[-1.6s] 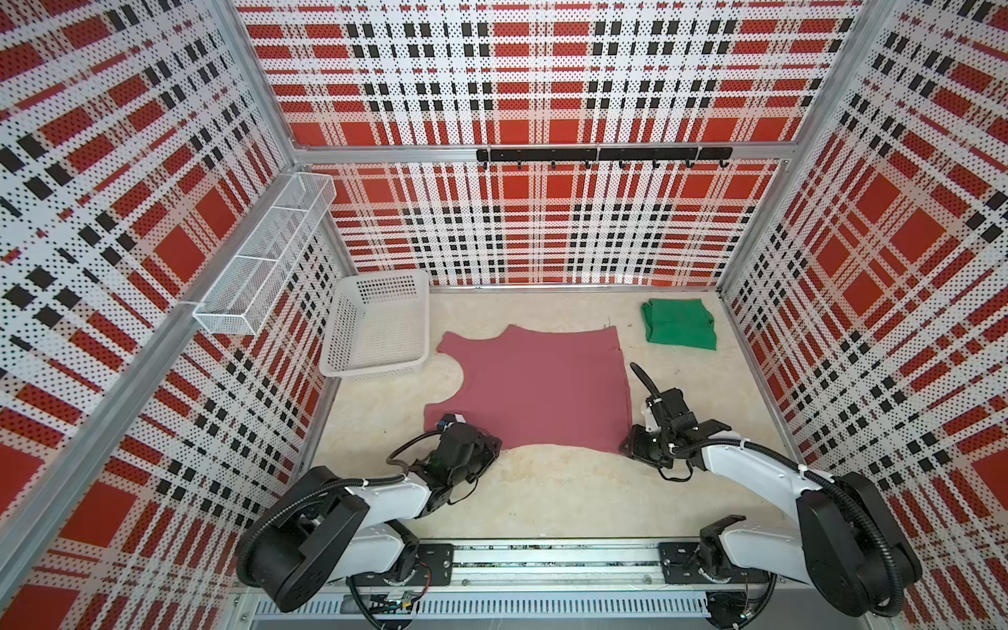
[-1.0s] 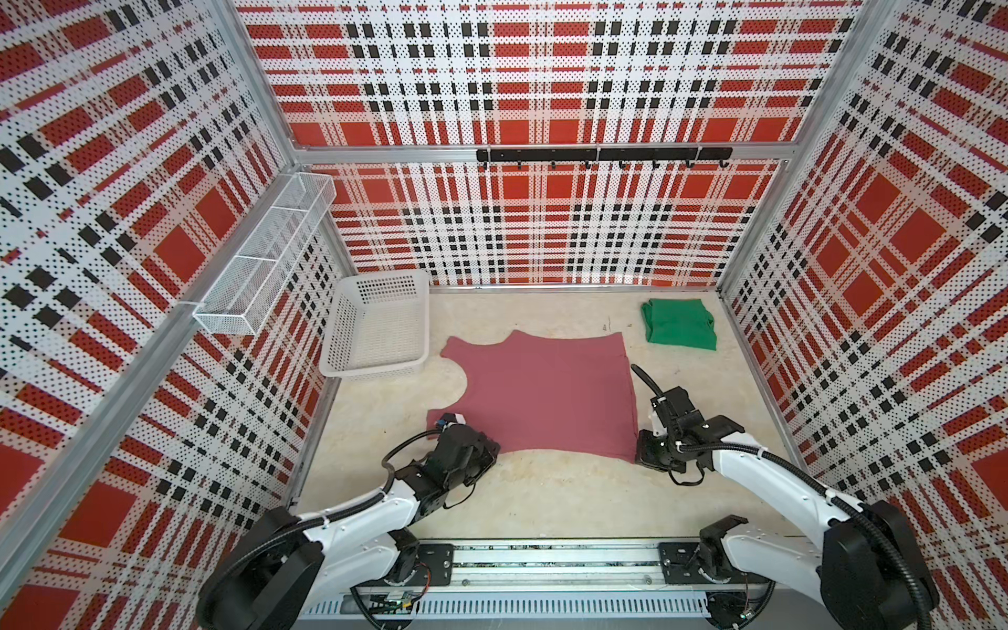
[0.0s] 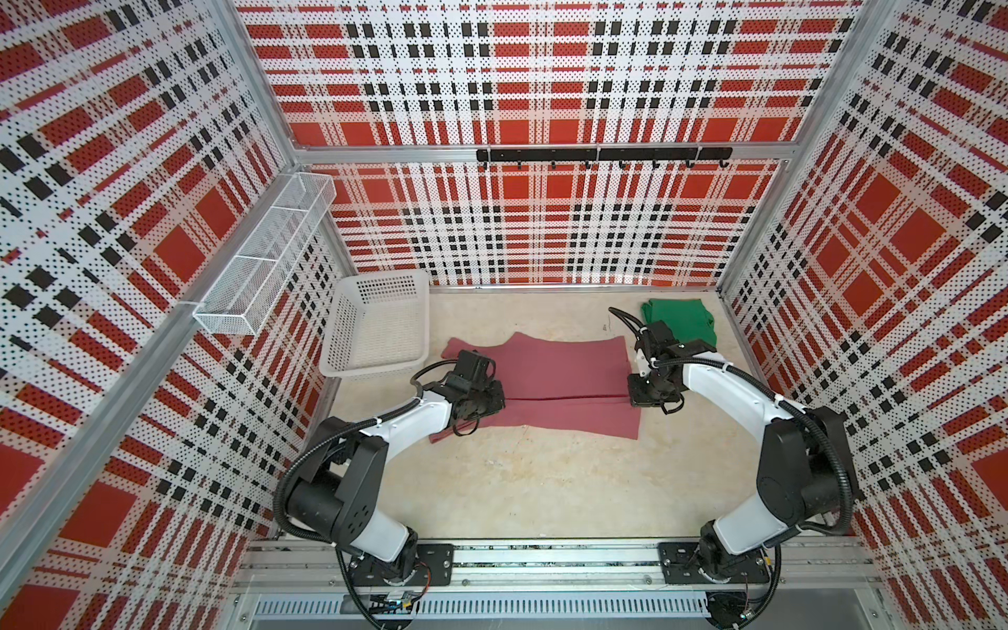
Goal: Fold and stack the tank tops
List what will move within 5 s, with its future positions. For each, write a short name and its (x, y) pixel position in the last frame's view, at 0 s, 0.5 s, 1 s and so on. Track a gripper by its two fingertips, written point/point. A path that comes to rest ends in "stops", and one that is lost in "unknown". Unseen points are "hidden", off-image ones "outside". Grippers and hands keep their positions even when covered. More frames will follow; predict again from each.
robot's left gripper: (499, 402)/(499, 401) (502, 382)/(503, 382) (483, 366)/(502, 364) (455, 434)/(479, 433) (461, 446)/(480, 447) (459, 430)/(465, 430) (447, 395)/(449, 395) (431, 386)/(432, 386) (438, 356)/(444, 356) (430, 381)/(451, 378) (436, 393)/(462, 385)
robot's right gripper: (639, 401)/(641, 401) (635, 381)/(637, 381) (625, 361)/(643, 360) (620, 386)/(639, 387) (618, 384)/(637, 386) (618, 386)/(637, 388) (617, 386)/(636, 388) (617, 392)/(634, 394) (613, 399)/(626, 401) (632, 385)/(644, 388) (632, 383)/(647, 387)

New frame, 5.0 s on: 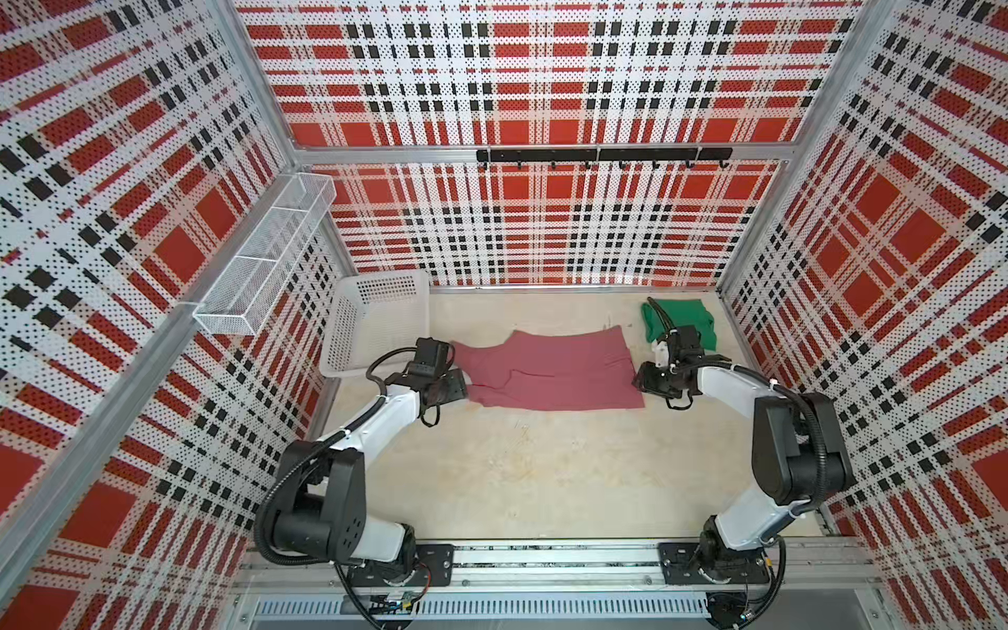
pink tank top: (556, 372) (555, 372) (555, 371) (556, 370) (555, 369) (554, 369) (554, 369) (554, 377) (563, 401) (569, 409) (569, 408)
robot's left gripper: (436, 393)/(462, 385) (452, 389)/(455, 388) (446, 373)/(450, 372) (441, 398)/(460, 391) (445, 373)/(446, 373) (430, 373)/(453, 369) (486, 354)/(501, 352) (479, 388)/(496, 384) (459, 439)/(480, 433) (505, 387)/(527, 384) (538, 409)/(555, 407)
robot's right gripper: (632, 383)/(647, 387) (626, 389)/(640, 393) (631, 386)/(644, 390) (640, 380)/(653, 384) (640, 381)/(653, 384) (640, 383)/(654, 386) (594, 379)/(605, 380) (614, 392)/(626, 394) (634, 419)/(648, 422) (639, 391)/(656, 394) (640, 400)/(654, 403)

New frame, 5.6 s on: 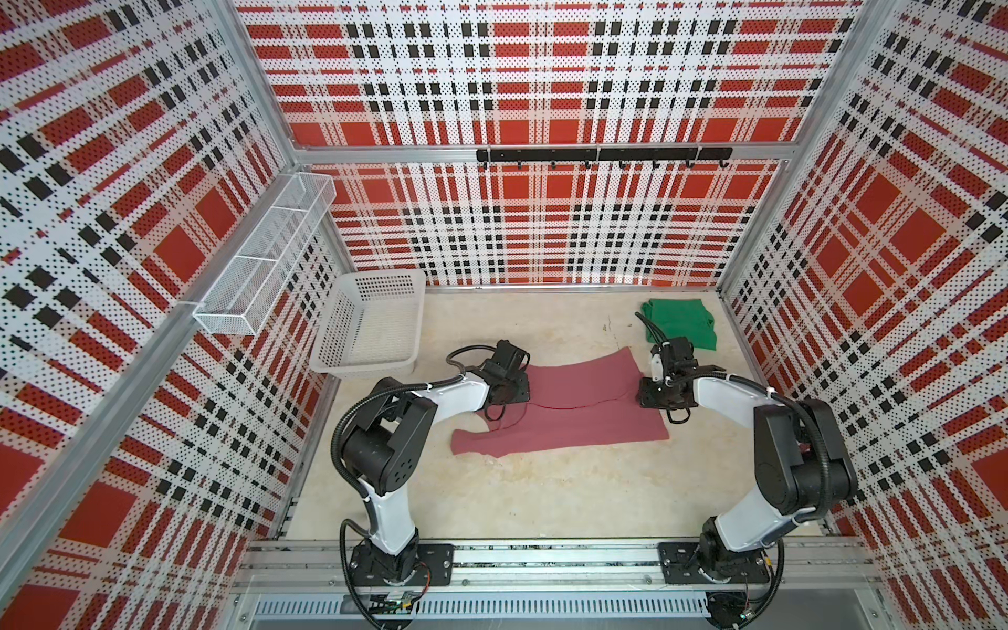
robot's left gripper: (513, 392)/(528, 390) (511, 356)/(529, 356) (513, 365)/(529, 365) (520, 367)/(529, 367) (525, 360)/(526, 360) (522, 356)/(523, 356) (519, 364)/(520, 364) (514, 396)/(515, 396) (494, 423)/(515, 421) (517, 388)/(534, 385) (513, 401)/(533, 398)
robot's right gripper: (637, 398)/(652, 399) (627, 353)/(644, 352) (623, 346)/(642, 345) (620, 349)/(633, 348) (624, 348)/(625, 348) (626, 346)/(628, 345) (636, 357)/(637, 356) (641, 375)/(643, 374) (647, 379)/(658, 375) (625, 379)/(644, 381) (622, 394)/(635, 397)

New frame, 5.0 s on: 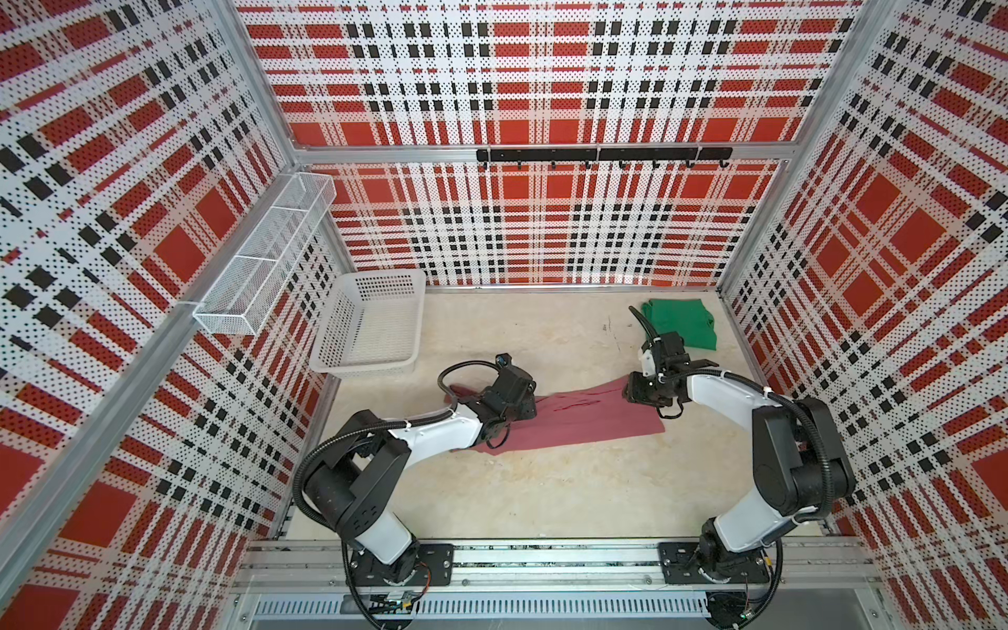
pink tank top: (562, 417) (564, 416) (565, 416) (562, 417) (562, 417) (562, 417) (562, 417) (562, 414) (561, 404) (559, 396) (555, 386)
robot's left gripper: (514, 401)/(533, 398) (520, 413)/(536, 411) (516, 429)/(531, 427) (505, 404)/(524, 401) (521, 407)/(537, 405) (523, 419)/(541, 416) (526, 418)/(540, 415) (531, 406)/(532, 405) (518, 383)/(519, 383) (514, 357)/(515, 357) (513, 353)/(514, 353)
robot's right gripper: (622, 394)/(637, 397) (634, 379)/(635, 379) (645, 392)/(648, 392) (650, 402)/(655, 402) (653, 403)/(660, 402) (643, 405)/(656, 408) (638, 411)/(652, 416) (642, 413)/(644, 414) (643, 363)/(645, 363) (635, 337)/(636, 337) (634, 332)/(635, 332)

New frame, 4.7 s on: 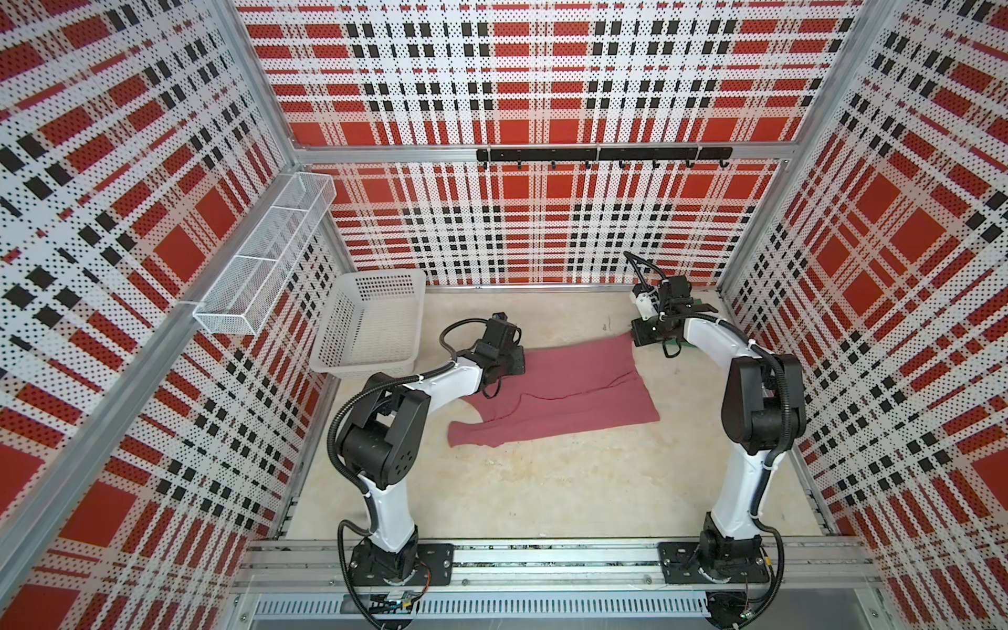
robot's left gripper: (514, 359)/(515, 359) (509, 345)/(510, 344) (501, 347)/(511, 346) (521, 341)/(535, 342) (529, 345)/(540, 347) (534, 346)/(535, 346) (531, 338)/(532, 338) (527, 338)/(532, 339) (524, 350)/(537, 351) (530, 346)/(531, 346) (517, 337)/(518, 337)

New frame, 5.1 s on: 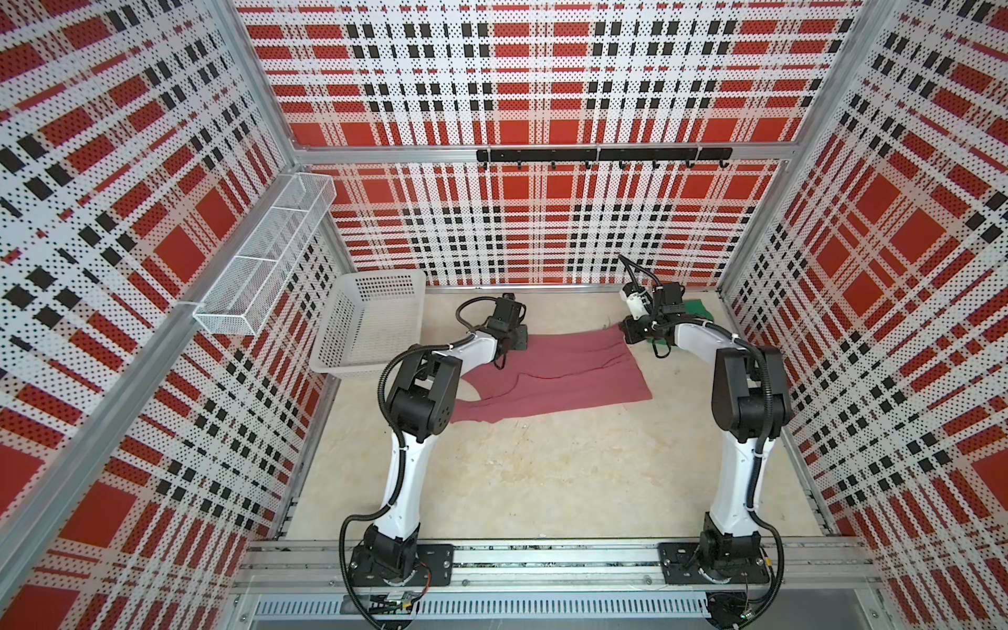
pink tank top: (553, 375) (551, 373) (554, 381) (552, 388) (551, 388) (550, 384) (555, 386) (550, 392) (545, 398) (549, 395) (552, 391)
robot's left gripper: (516, 335)/(517, 335) (513, 334)/(514, 334) (510, 368)/(511, 368) (488, 401)/(513, 398) (507, 377)/(527, 372) (501, 371)/(520, 363) (520, 344)/(539, 341) (531, 342)/(558, 347) (516, 342)/(535, 341) (538, 340)/(557, 341) (523, 331)/(554, 337)
robot's right gripper: (621, 326)/(622, 325) (620, 324)/(621, 323) (626, 343)/(627, 343) (635, 373)/(654, 363) (614, 360)/(629, 359) (619, 382)/(631, 384) (588, 438)/(600, 437) (561, 452)/(578, 449) (575, 428)/(576, 427) (564, 466)/(571, 464) (582, 442)/(599, 443)

